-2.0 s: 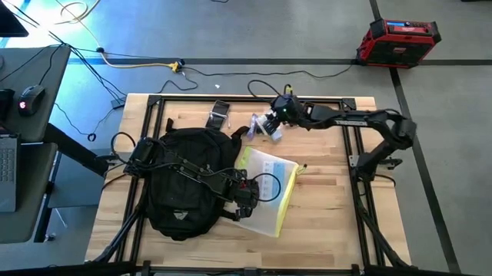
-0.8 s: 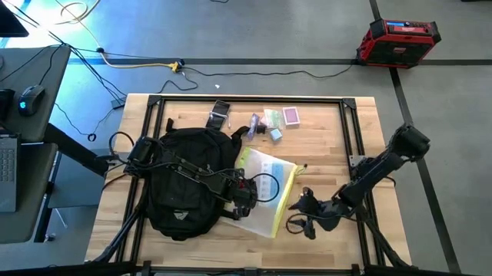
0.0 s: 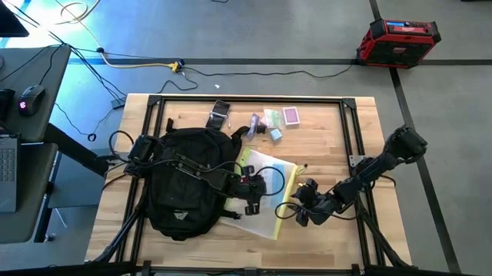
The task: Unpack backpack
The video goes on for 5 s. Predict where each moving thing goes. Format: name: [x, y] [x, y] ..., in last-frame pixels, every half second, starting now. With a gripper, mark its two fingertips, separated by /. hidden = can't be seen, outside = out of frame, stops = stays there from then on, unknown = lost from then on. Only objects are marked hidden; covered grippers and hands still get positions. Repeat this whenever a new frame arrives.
white mesh pouch with yellow zipper: [263, 193] [264, 192] [263, 192] [260, 187] [256, 182] stops
blue and white pill organizer: [272, 183] [276, 184] [280, 188] [281, 193] [283, 198] [285, 202] [290, 202] [295, 202] [296, 201] [288, 201] [290, 204]
left gripper: [249, 196]/[248, 188] [254, 192]/[253, 184] [253, 192]/[252, 184] [248, 191]/[247, 183] [244, 189]/[243, 182] [242, 189]/[241, 181] [252, 193]/[251, 183] [262, 198]/[261, 185] [273, 203]/[272, 188] [282, 210]/[283, 196] [282, 209]/[283, 197]
right gripper: [286, 205]/[290, 195] [287, 203]/[291, 195] [289, 202]/[291, 196] [292, 210]/[294, 202] [295, 218]/[297, 208] [297, 224]/[300, 212] [299, 221]/[304, 209] [301, 219]/[308, 206] [299, 214]/[307, 201] [295, 210]/[301, 195] [297, 212]/[303, 198]

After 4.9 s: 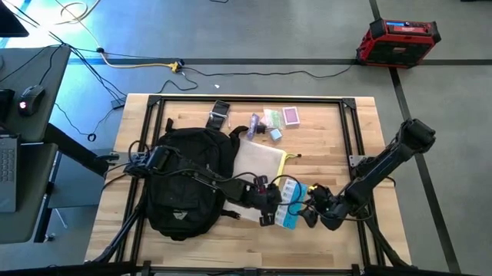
blue and white pill organizer: [291, 204] [290, 205] [294, 191] [298, 177] [302, 163] [317, 128] [317, 119] stops
left gripper: [282, 209]/[283, 197] [282, 209]/[283, 199] [275, 210]/[275, 198] [269, 210]/[267, 198] [262, 211]/[259, 197] [256, 215]/[248, 203] [254, 216]/[246, 205] [258, 216]/[251, 203] [263, 215]/[257, 202] [269, 209]/[264, 195] [269, 202]/[265, 194]
right gripper: [298, 212]/[304, 197] [294, 209]/[297, 202] [297, 197]/[299, 189] [300, 185]/[302, 177] [302, 172]/[304, 164] [314, 135]/[316, 127] [315, 127]/[317, 118] [306, 137]/[311, 126] [296, 150]/[304, 137] [293, 171]/[302, 157] [292, 175]/[301, 161]

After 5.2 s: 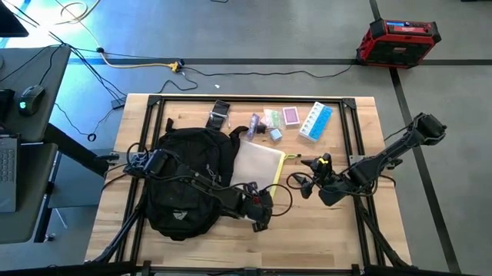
flat pink and white box: [291, 116] [291, 116] [291, 116] [291, 116] [291, 116] [292, 116] [292, 117] hidden hidden [283, 192] hidden
small clear packet with green contents: [273, 118] [273, 118] [273, 118] [273, 118] [273, 118] [273, 118] [276, 119] [282, 121] [287, 123] stops
left gripper: [268, 199]/[265, 195] [261, 202]/[258, 200] [256, 203]/[253, 202] [255, 202]/[252, 201] [257, 200]/[254, 199] [261, 195]/[258, 193] [261, 196]/[258, 193] [261, 196]/[258, 194] [258, 197]/[255, 195] [256, 201]/[253, 199] [258, 203]/[255, 201]
right gripper: [292, 175]/[301, 161] [292, 175]/[301, 161] [294, 176]/[303, 161] [296, 149]/[310, 137] [293, 123]/[306, 110] [287, 123]/[296, 112] [289, 122]/[295, 113] [292, 124]/[297, 116] [293, 145]/[298, 135] [280, 195]/[284, 185] [268, 176]/[272, 167]

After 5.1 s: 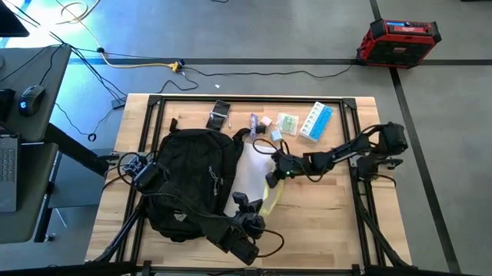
white mesh pouch with yellow zipper: [254, 182] [254, 182] [255, 180] [257, 179] [258, 178] [258, 177] [259, 177] stops
left gripper: [258, 203]/[255, 201] [258, 203]/[255, 201] [264, 208]/[258, 204] [270, 213]/[262, 208] [278, 213]/[268, 208] [268, 210]/[258, 206] [262, 206]/[253, 202] [266, 199]/[259, 195] [268, 193]/[263, 189] [262, 191]/[259, 189] [261, 191]/[258, 189]
right gripper: [266, 172]/[270, 163] [267, 171]/[271, 162] [268, 173]/[272, 162] [270, 174]/[273, 163] [270, 174]/[274, 162] [274, 178]/[277, 163] [277, 184]/[282, 170] [280, 191]/[284, 177] [281, 197]/[286, 182] [281, 186]/[287, 173] [283, 144]/[293, 133]

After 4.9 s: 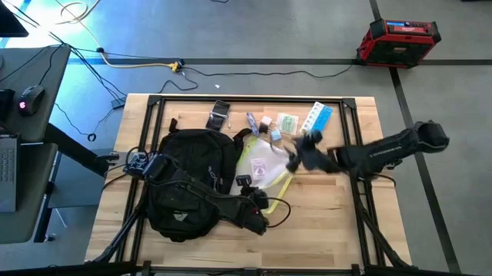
right gripper: [284, 148]/[293, 137] [282, 130]/[291, 120] [284, 128]/[287, 124] [288, 141]/[290, 137] [278, 182]/[280, 178] [269, 191]/[271, 188] [266, 188]/[269, 183] [266, 191]/[270, 183] [266, 194]/[271, 183] [267, 193]/[272, 181] [268, 189]/[274, 177]

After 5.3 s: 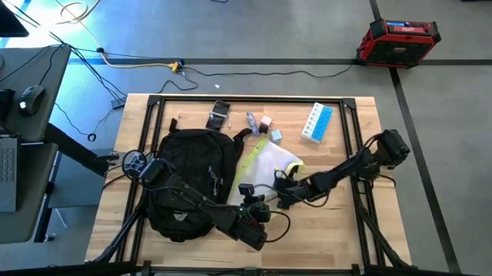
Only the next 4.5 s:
small light blue cube: [276, 135] [276, 135] [276, 135] [276, 135] hidden hidden [293, 201] hidden hidden hidden
right gripper: [269, 187]/[275, 175] [270, 169]/[277, 157] [270, 152]/[279, 140] [271, 140]/[279, 130] [278, 141]/[284, 134] [286, 169]/[290, 160] [284, 203]/[286, 192] [268, 195]/[272, 183] [272, 209]/[274, 192] [278, 171]/[284, 151]

